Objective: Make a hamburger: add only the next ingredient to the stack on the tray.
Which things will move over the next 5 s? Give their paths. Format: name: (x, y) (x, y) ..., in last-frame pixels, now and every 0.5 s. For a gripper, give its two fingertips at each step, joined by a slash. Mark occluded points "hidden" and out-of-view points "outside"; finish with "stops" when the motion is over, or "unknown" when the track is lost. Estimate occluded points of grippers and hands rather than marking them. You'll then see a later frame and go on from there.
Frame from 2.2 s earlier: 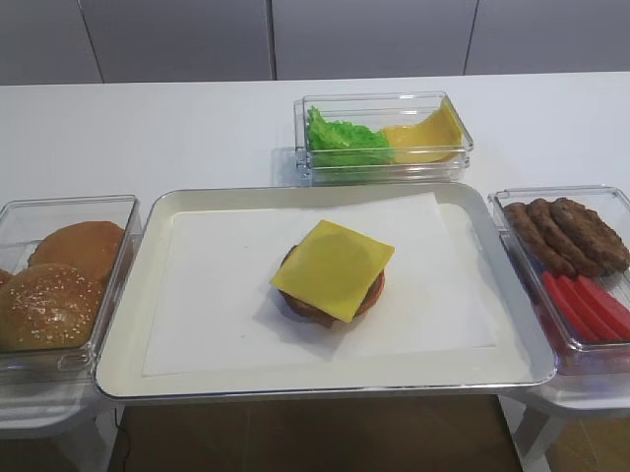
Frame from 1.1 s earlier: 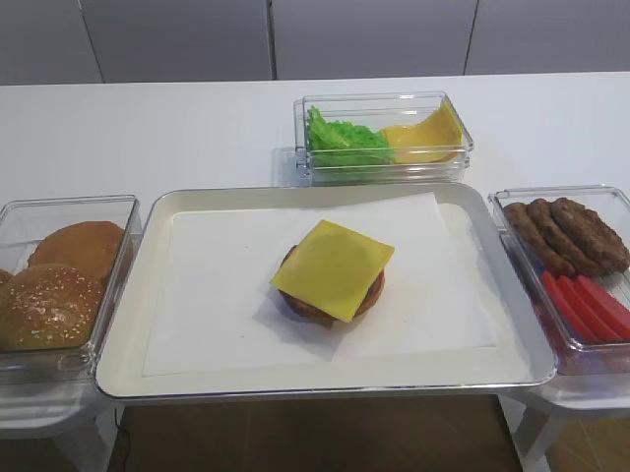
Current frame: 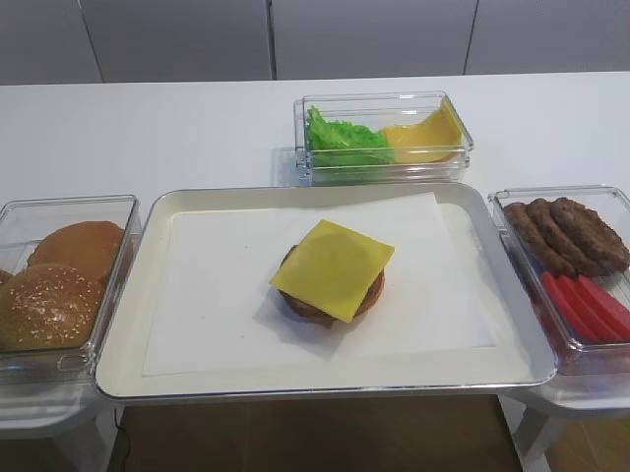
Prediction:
sesame top bun: (0, 305) (0, 305) (0, 305) (0, 305) (0, 305) (0, 305) (0, 305) (0, 305) (0, 302) (0, 299) (0, 283)

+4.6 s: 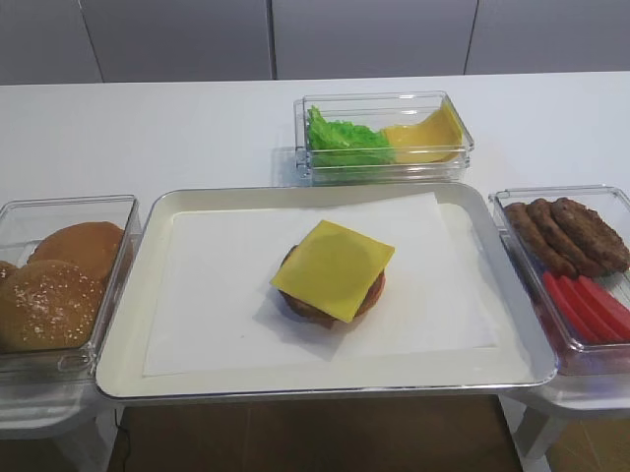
sesame top bun: (0, 299) (0, 276) (0, 235) (11, 187) (85, 163) (194, 180) (296, 208) (346, 214) (359, 213) (361, 226) (361, 234)
robot's left gripper: outside outside outside outside (57, 136)/(62, 131) (176, 156)/(179, 152) (269, 175)/(274, 170) (320, 183)/(324, 178) (331, 183)/(334, 178) (334, 201)/(337, 196) (334, 205)/(337, 200)

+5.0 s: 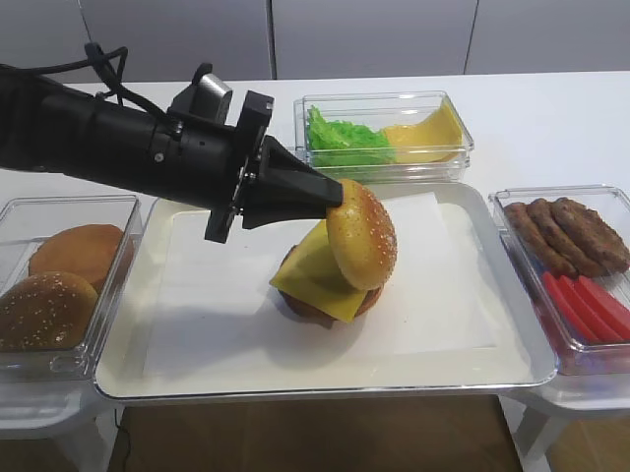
sesame top bun: (361, 234) (350, 218) (350, 222) (351, 235) (351, 244) (352, 246) (343, 253) (343, 263) (344, 270) stops
robot's left gripper: (334, 205)/(337, 200) (326, 189)/(328, 184) (325, 199)/(327, 194) (322, 207)/(325, 203) (320, 217)/(323, 212) (315, 225)/(323, 213) (289, 231)/(303, 212) (285, 239)/(302, 216) (231, 233)/(254, 219) (91, 231)/(125, 229) outside/(1, 232)

